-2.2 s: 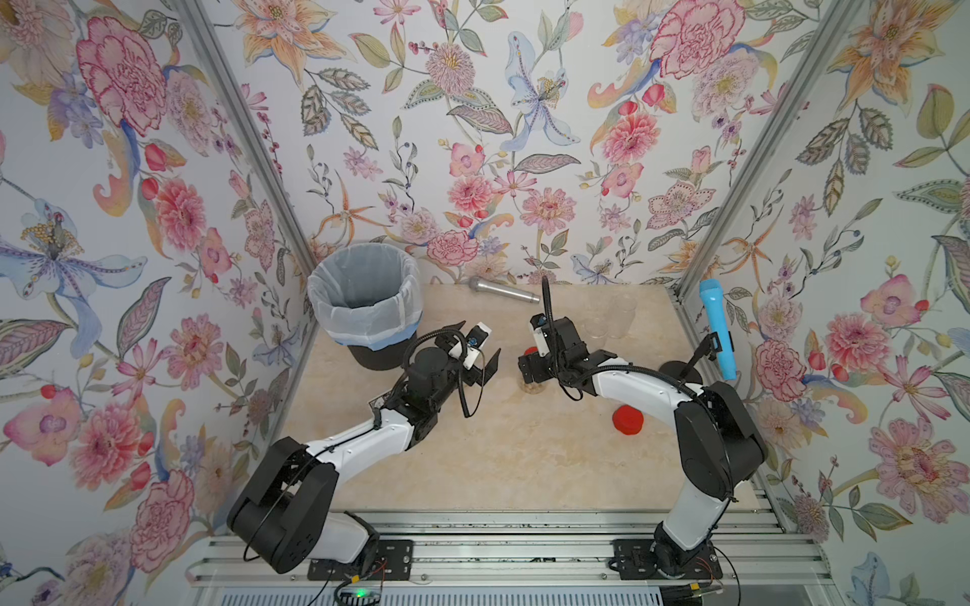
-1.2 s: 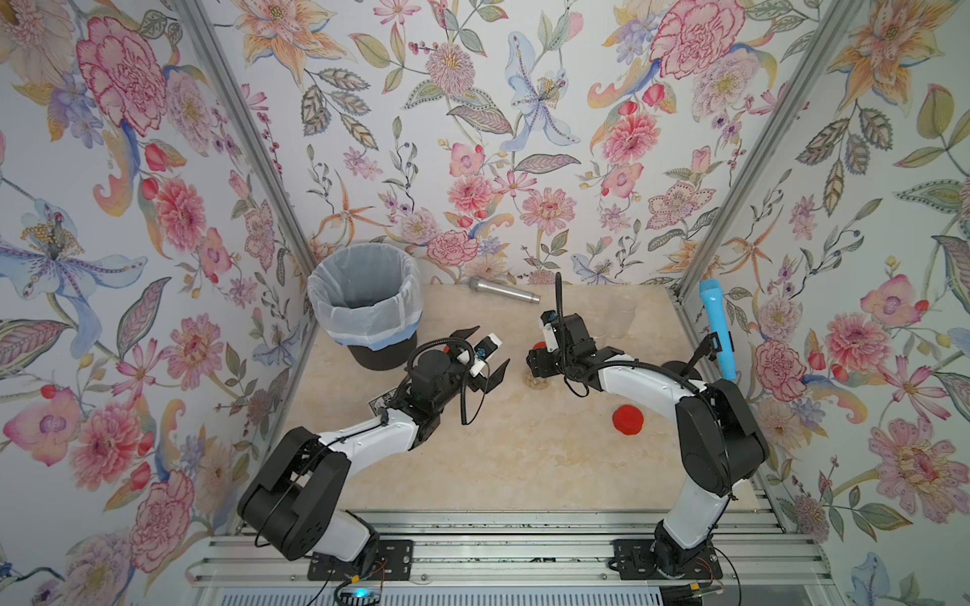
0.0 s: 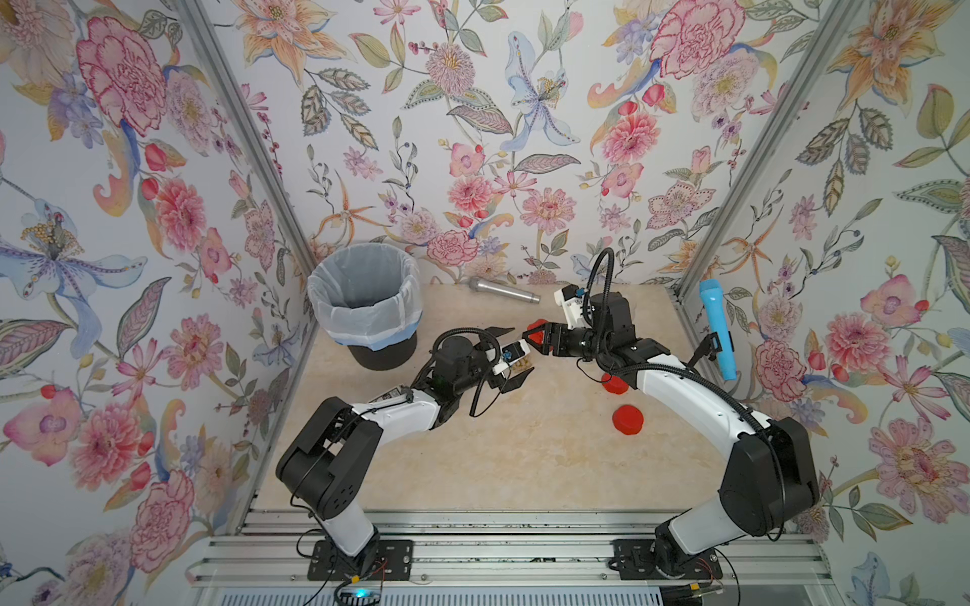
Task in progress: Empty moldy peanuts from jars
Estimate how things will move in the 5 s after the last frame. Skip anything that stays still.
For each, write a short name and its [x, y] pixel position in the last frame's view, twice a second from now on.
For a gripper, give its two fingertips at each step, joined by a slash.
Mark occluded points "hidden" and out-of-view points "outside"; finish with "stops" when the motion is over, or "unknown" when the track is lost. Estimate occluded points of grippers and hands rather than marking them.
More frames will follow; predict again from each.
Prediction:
robot's left gripper: [515, 330]/[533, 368] [514, 329]/[533, 365] [515, 332]/[531, 358] [513, 331]/[529, 357] [497, 329]/[514, 353] [498, 323]/[513, 347] [497, 323]/[511, 347] [495, 322]/[511, 346] [502, 338]/[517, 365] [505, 345]/[518, 373] [500, 330]/[516, 358]
robot's right gripper: [523, 335]/[541, 337] [522, 332]/[539, 332] [522, 330]/[539, 331] [524, 329]/[547, 331] [561, 315]/[577, 332] [542, 309]/[553, 328] [525, 318]/[539, 333] [523, 321]/[537, 330] [525, 340]/[533, 332] [528, 346]/[536, 334] [542, 349]/[554, 335]

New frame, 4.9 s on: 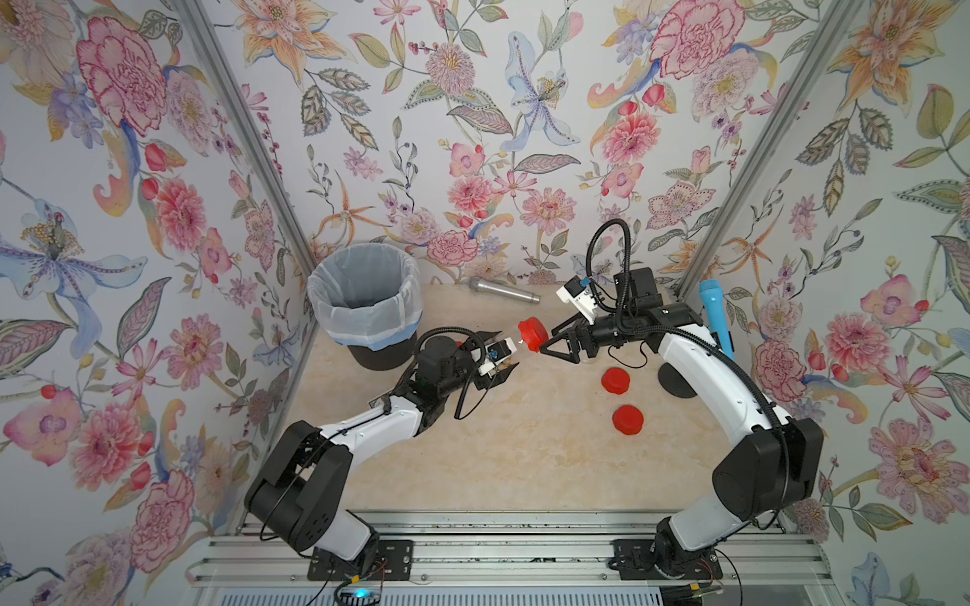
clear peanut jar: [508, 347] [502, 338] [500, 336] [499, 336] [498, 337] [498, 341] [502, 348] [505, 348] [502, 341] [498, 335] [494, 330]
red jar lid: [532, 333] [524, 324] [523, 321] [521, 321] [521, 322] [521, 325] [525, 332] [529, 331] [526, 323] [521, 316] [517, 311]
robot's left gripper: [502, 333]/[516, 361] [493, 325]/[511, 351] [489, 322]/[507, 347] [490, 322]/[508, 348] [490, 323]/[508, 349] [495, 326]/[512, 353] [504, 335]/[518, 363] [506, 333]/[519, 362] [502, 326]/[517, 353] [494, 318]/[511, 344] [489, 315]/[508, 340]
robot's right gripper: [540, 349]/[552, 334] [546, 312]/[561, 323] [526, 309]/[545, 322] [516, 310]/[536, 322] [515, 314]/[531, 323] [513, 325]/[526, 320] [523, 337]/[531, 325] [524, 340]/[534, 326] [529, 347]/[542, 331] [548, 326]/[567, 319] [526, 299]/[551, 308]

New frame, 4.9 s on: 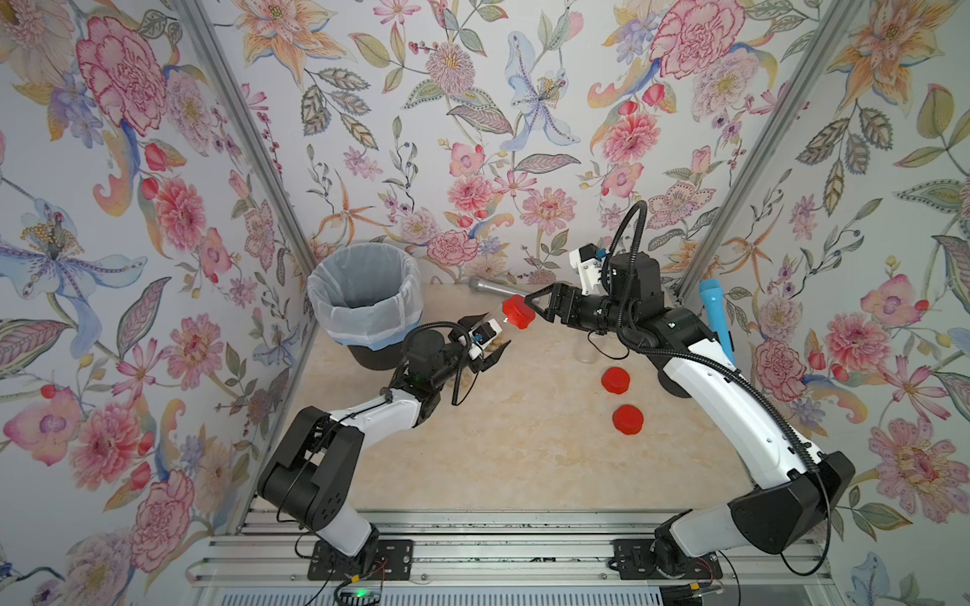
red jar lid: [517, 311] [517, 312] [517, 312] [517, 312] [517, 313] [517, 313] [520, 316] [524, 320] [529, 327] stops
robot's left gripper: [490, 314]/[508, 340] [489, 315]/[507, 340] [489, 316]/[507, 341] [489, 317]/[507, 342] [489, 317]/[507, 342] [489, 317]/[507, 342] [491, 318]/[508, 344] [499, 321]/[513, 349] [503, 325]/[514, 354] stops
robot's right gripper: [527, 299]/[551, 307] [514, 298]/[540, 308] [507, 301]/[531, 309] [506, 302]/[529, 309] [505, 304]/[528, 310] [505, 307]/[526, 312] [506, 310]/[525, 312] [518, 322]/[530, 315] [526, 332]/[535, 320] [535, 339]/[541, 325] [532, 339]/[540, 322]

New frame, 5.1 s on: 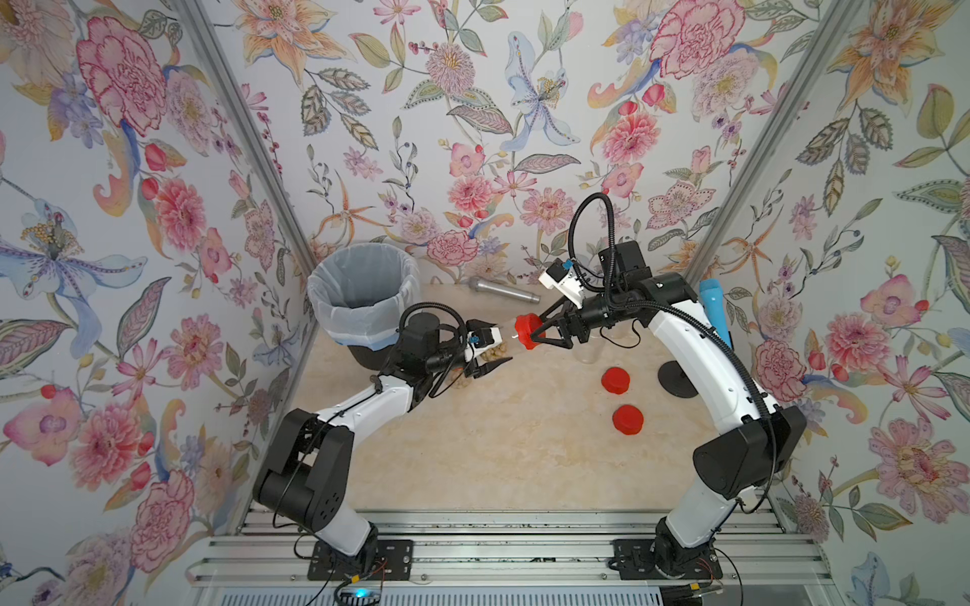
robot's right gripper: [531, 338]/[539, 321] [532, 331]/[545, 315] [519, 307]/[539, 317] [514, 309]/[536, 321] [512, 315]/[535, 326] [509, 317]/[529, 326] [509, 319]/[524, 325] [519, 329]/[530, 328] [527, 331]/[535, 324] [529, 336]/[535, 326] [533, 341]/[537, 329]

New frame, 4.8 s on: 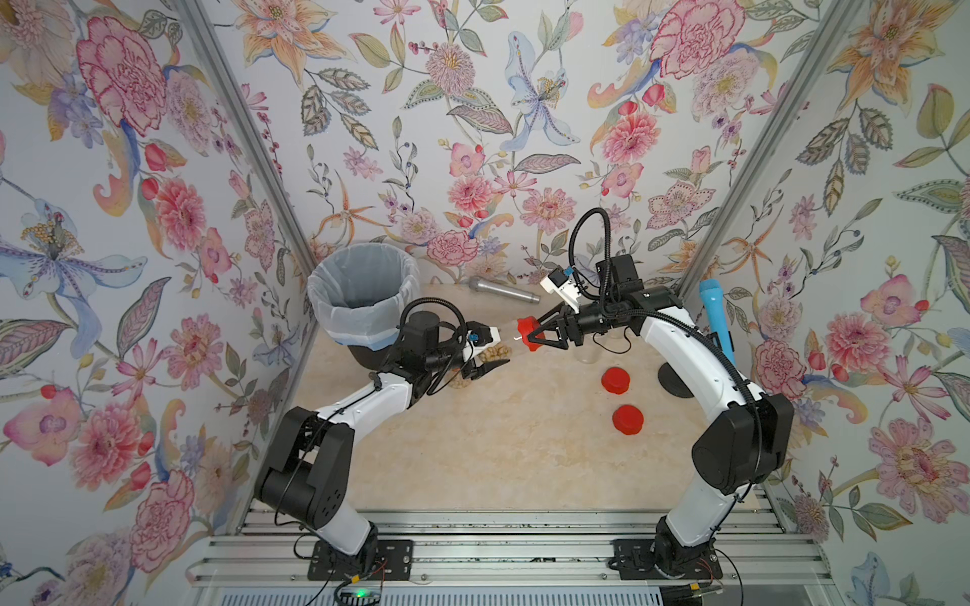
robot's right gripper: [530, 337]/[535, 326] [535, 343]/[538, 331] [535, 344]/[537, 331] [534, 345]/[537, 328] [533, 339]/[539, 324] [530, 316]/[543, 321] [523, 327]/[538, 334] [521, 326]/[535, 334] [523, 326]/[532, 332] [527, 330]/[532, 332] [544, 321]/[545, 318]

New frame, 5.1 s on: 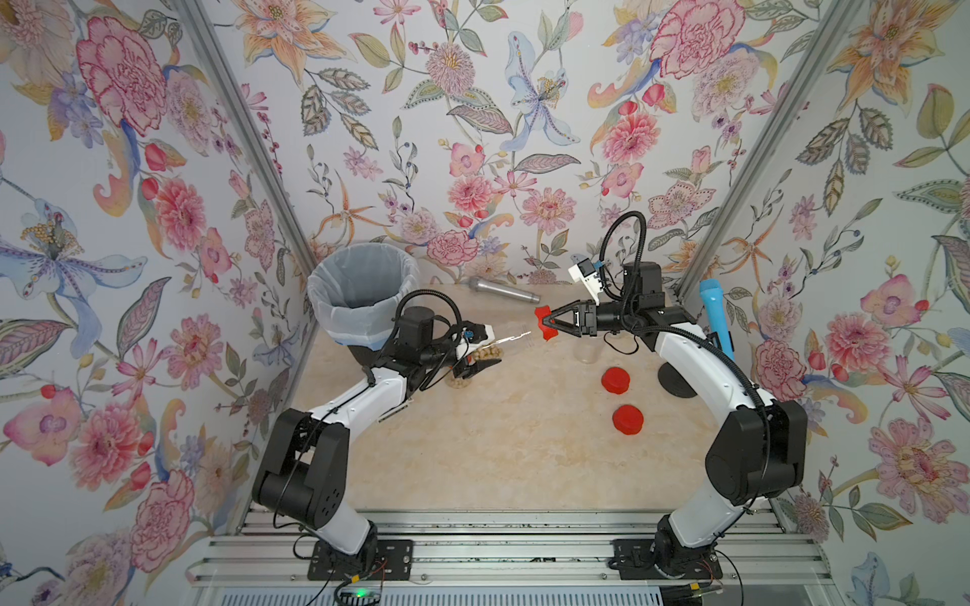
clear peanut jar: [499, 342] [487, 329] [444, 289] [406, 276] [378, 271] [363, 271] [370, 277] [375, 270] [383, 257] [450, 258] [506, 297]
red jar lid: [546, 321] [562, 376] [577, 406] [582, 402] stops
robot's left gripper: [491, 332]/[499, 359] [476, 319]/[487, 346] [428, 282]/[445, 308] [357, 265]/[381, 288] [332, 269]/[354, 290] [330, 278]/[349, 301] [321, 278]/[339, 303] [325, 271]/[342, 297] [340, 255]/[358, 279] [446, 256]/[465, 281] [494, 291]/[511, 318]
robot's right gripper: [544, 320]/[547, 317] [554, 371]/[570, 374] [566, 402]/[588, 404] [573, 394]/[596, 395] [572, 397]/[600, 398] [571, 403]/[601, 403] [573, 400]/[604, 400] [573, 400]/[604, 399] [573, 393]/[606, 391] [574, 315]/[598, 321] [537, 302]/[554, 305]

